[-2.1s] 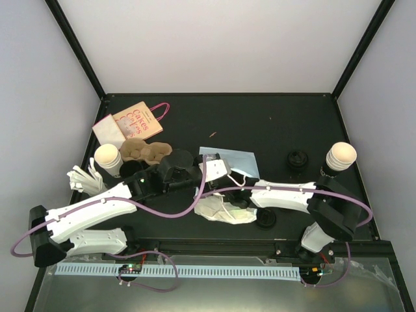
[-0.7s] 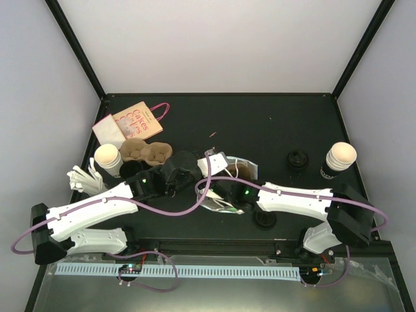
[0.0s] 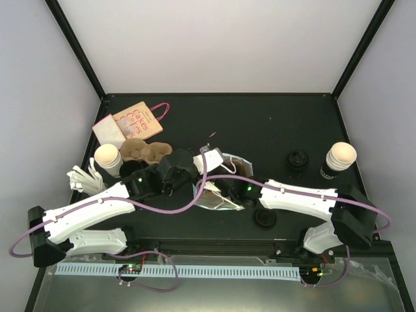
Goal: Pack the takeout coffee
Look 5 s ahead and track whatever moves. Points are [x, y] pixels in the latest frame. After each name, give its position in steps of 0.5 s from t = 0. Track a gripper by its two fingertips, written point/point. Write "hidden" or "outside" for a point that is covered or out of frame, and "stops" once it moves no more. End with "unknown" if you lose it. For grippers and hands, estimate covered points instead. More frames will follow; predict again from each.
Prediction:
light blue paper bag: [223, 181] [211, 165] [216, 174] [219, 180] [218, 180] [218, 180] [217, 178] [218, 178] [220, 183] [223, 180] [225, 180]
brown pulp cup carrier: [226, 174] [212, 164] hidden hidden hidden hidden hidden hidden hidden hidden [225, 173]
left gripper: [224, 158]/[226, 161] [218, 141]/[220, 143] [219, 160]/[220, 163] [219, 173]/[219, 176] [218, 174]/[218, 176] [216, 173]/[216, 175] [216, 172]/[216, 175] [217, 171]/[217, 174] [218, 171]/[218, 174] [222, 169]/[222, 172] [222, 161]/[222, 163]
right gripper: [207, 175]/[213, 170] [198, 160]/[205, 155] [200, 177]/[208, 172] [201, 186]/[209, 181] [200, 183]/[208, 178] [199, 179]/[207, 173] [199, 177]/[207, 172] [199, 177]/[207, 171] [201, 179]/[208, 173] [204, 178]/[211, 172] [210, 177]/[217, 172]

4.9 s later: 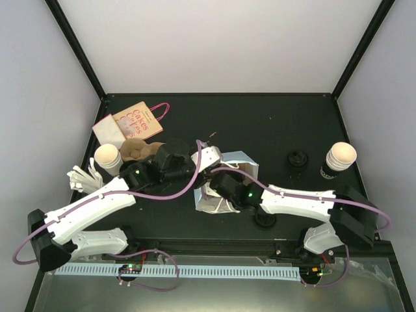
light blue paper bag: [226, 181] [221, 172] [216, 162] [215, 156] [214, 152] [214, 147] [210, 145] [205, 143] stops
brown pulp cup carrier: [226, 174] [221, 169] [217, 164] [215, 160] [213, 157] [211, 154] hidden hidden hidden hidden hidden
left gripper: [222, 162]/[223, 164] [217, 154]/[218, 156] [212, 145]/[212, 148] [210, 140]/[210, 143] [208, 134]/[209, 139] [207, 129]/[207, 134] [200, 126]/[199, 134] [192, 123]/[189, 136] [189, 126]/[185, 139] [190, 134]/[183, 147] [190, 131]/[184, 143]
right gripper: [208, 178]/[215, 173] [220, 170]/[225, 164] [231, 161]/[235, 155] [237, 158]/[240, 151] [242, 157]/[243, 148] [246, 156]/[247, 144] [231, 146]/[230, 133] [211, 132]/[208, 119] [214, 126]/[210, 108] [235, 136]/[232, 114] [243, 146]/[241, 124]

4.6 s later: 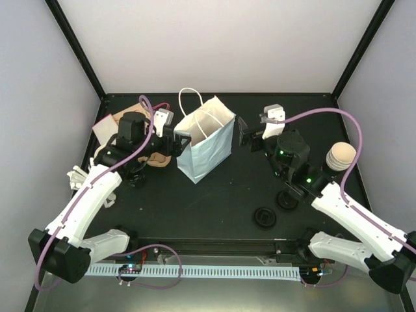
left gripper: [190, 137]/[183, 150] [190, 129]/[184, 141] [190, 120]/[185, 132] [191, 115]/[187, 126] [192, 115]/[188, 124] [192, 116]/[188, 124] [193, 115]/[189, 123] [195, 115]/[191, 122] [194, 118]/[190, 122] [195, 120]/[193, 123] [198, 121]/[195, 124]
right gripper: [241, 140]/[239, 118] [244, 148]/[241, 126] [247, 156]/[244, 135] [247, 161]/[244, 141] [246, 162]/[242, 142] [246, 162]/[241, 143] [244, 164]/[239, 144] [245, 164]/[240, 144] [246, 164]/[241, 144] [248, 163]/[242, 143] [251, 161]/[244, 142]

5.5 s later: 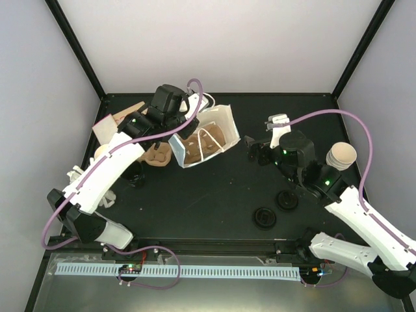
light blue paper bag: [205, 136] [207, 138] [209, 141] [210, 144] [211, 148] [211, 151] [210, 154] [209, 159] [209, 162] [213, 158] [212, 157]
brown pulp cup carrier: [204, 144] [206, 145] [207, 146] [208, 148] [209, 151] stops
left gripper: [197, 122]/[194, 125] [199, 124]/[196, 127] [200, 127]/[198, 130] [202, 131]/[200, 133] [204, 134]/[202, 136] [205, 136]/[203, 139] [206, 137]/[204, 140] [207, 137]/[205, 140] [207, 138]/[205, 140] [208, 136]/[206, 139] [207, 134]/[205, 137]
right gripper: [250, 157]/[246, 136] [252, 165]/[244, 144] [248, 162]/[239, 143] [247, 161]/[236, 143] [244, 159]/[234, 144] [238, 158]/[227, 144] [230, 160]/[222, 150] [217, 179]/[217, 174] [217, 191]/[219, 188] [216, 187]/[218, 184] [214, 189]/[216, 186]

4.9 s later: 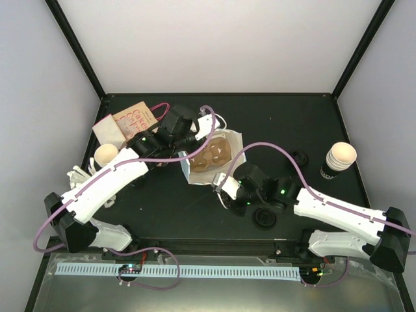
light blue paper bag: [213, 157] [212, 156] [218, 158] [215, 161] [213, 163] [213, 173] [214, 180] [215, 183] stops
brown pulp cup carrier: [210, 154] [208, 154] [215, 159] [214, 163] [211, 162] [212, 166] [215, 170] stops
left gripper: [208, 135]/[206, 138] [203, 132]/[201, 134] [208, 137]/[206, 139] [210, 140]/[208, 143] [209, 141]/[208, 144] [213, 154]/[213, 157] [216, 163]/[216, 166] [217, 166]/[217, 168] stops
right gripper: [214, 187]/[216, 184] [214, 195]/[217, 191] [219, 188]/[222, 184] [227, 183]/[230, 177] [213, 187]/[216, 182] [207, 204]/[209, 199] [205, 206]/[208, 201] [204, 203]/[207, 197] [203, 196]/[209, 189] [203, 186]/[210, 180] [202, 182]/[209, 176]

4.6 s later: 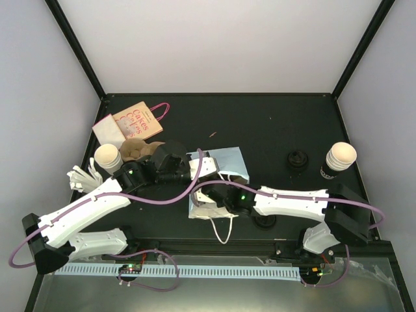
brown pulp cup carrier: [217, 171] [217, 171] [217, 170] hidden hidden hidden hidden hidden hidden [228, 174] [229, 174]
left gripper: [219, 170]/[219, 173] [218, 168]/[218, 170] [218, 166]/[218, 169] [220, 166]/[220, 169] [222, 166]/[222, 169] [224, 166]/[224, 168] [227, 164]/[227, 167] [228, 163]/[228, 165] [227, 161]/[227, 164] [225, 160]/[226, 162] [225, 158]/[226, 161]
right gripper: [203, 185]/[210, 179] [202, 182]/[209, 176] [201, 180]/[209, 174] [201, 178]/[208, 173] [200, 177]/[208, 171] [201, 177]/[209, 171] [203, 177]/[211, 171] [204, 177]/[212, 171] [203, 175]/[211, 169] [202, 173]/[210, 167] [203, 171]/[210, 165]

